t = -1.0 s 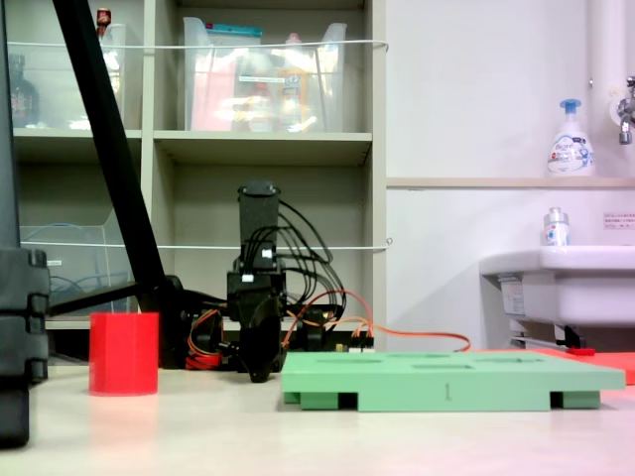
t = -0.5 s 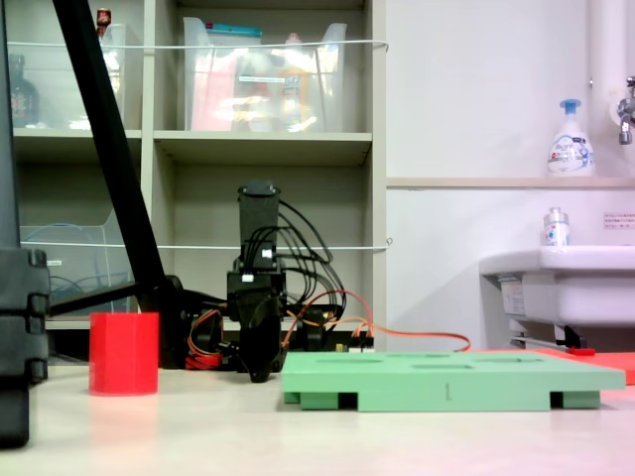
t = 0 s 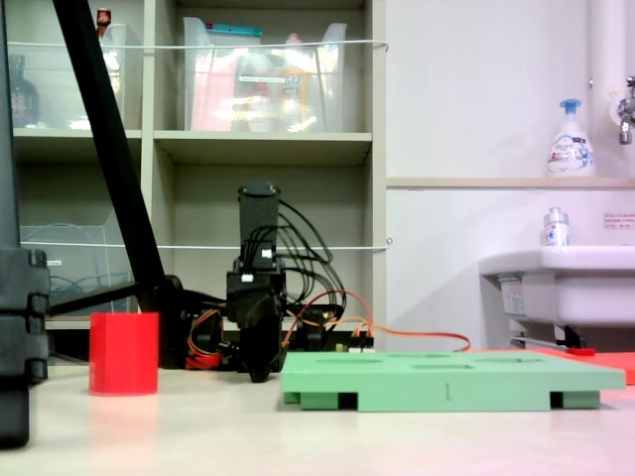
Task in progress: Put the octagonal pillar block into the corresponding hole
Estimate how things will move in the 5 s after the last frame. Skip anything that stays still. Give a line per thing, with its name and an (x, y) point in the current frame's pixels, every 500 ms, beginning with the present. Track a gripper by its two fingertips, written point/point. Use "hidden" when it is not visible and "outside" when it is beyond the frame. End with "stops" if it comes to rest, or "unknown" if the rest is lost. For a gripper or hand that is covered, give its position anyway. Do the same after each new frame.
red octagonal pillar block: (124, 354) (124, 354) (124, 354) (124, 354) (124, 354) (124, 354) (129, 352) (136, 348) (163, 297) (270, 267) (380, 280)
gripper: (261, 428)/(266, 401) (232, 400)/(245, 393) (221, 301)/(235, 292) (198, 270)/(214, 266) (186, 291)/(193, 307) (186, 303)/(191, 329) (188, 326)/(189, 349) (194, 318)/(194, 340) (202, 288)/(214, 292) (240, 269)/(294, 266) (309, 275)/(377, 276)

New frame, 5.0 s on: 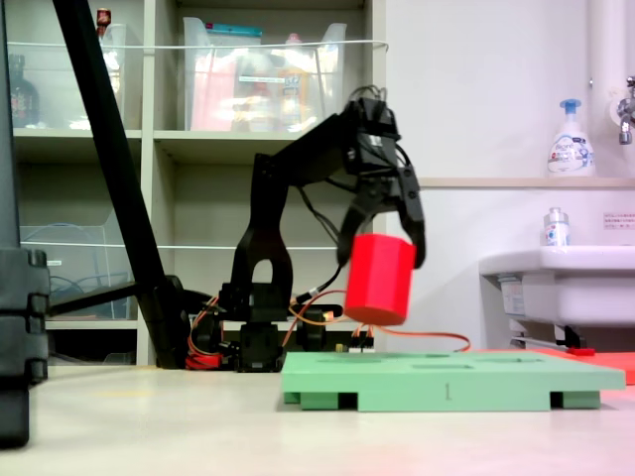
red octagonal pillar block: (380, 280) (411, 298) (419, 312) (423, 317) (424, 328) (424, 330) (421, 337) (417, 348) stops
gripper: (309, 275)/(377, 276) (338, 286)/(402, 290) (347, 297)/(408, 303) (351, 303)/(411, 310) (357, 312)/(415, 319) (352, 314)/(412, 320) (344, 312)/(409, 319) (326, 287)/(424, 298) (280, 210)/(367, 169) (245, 275)/(256, 234) (256, 425)/(262, 390)

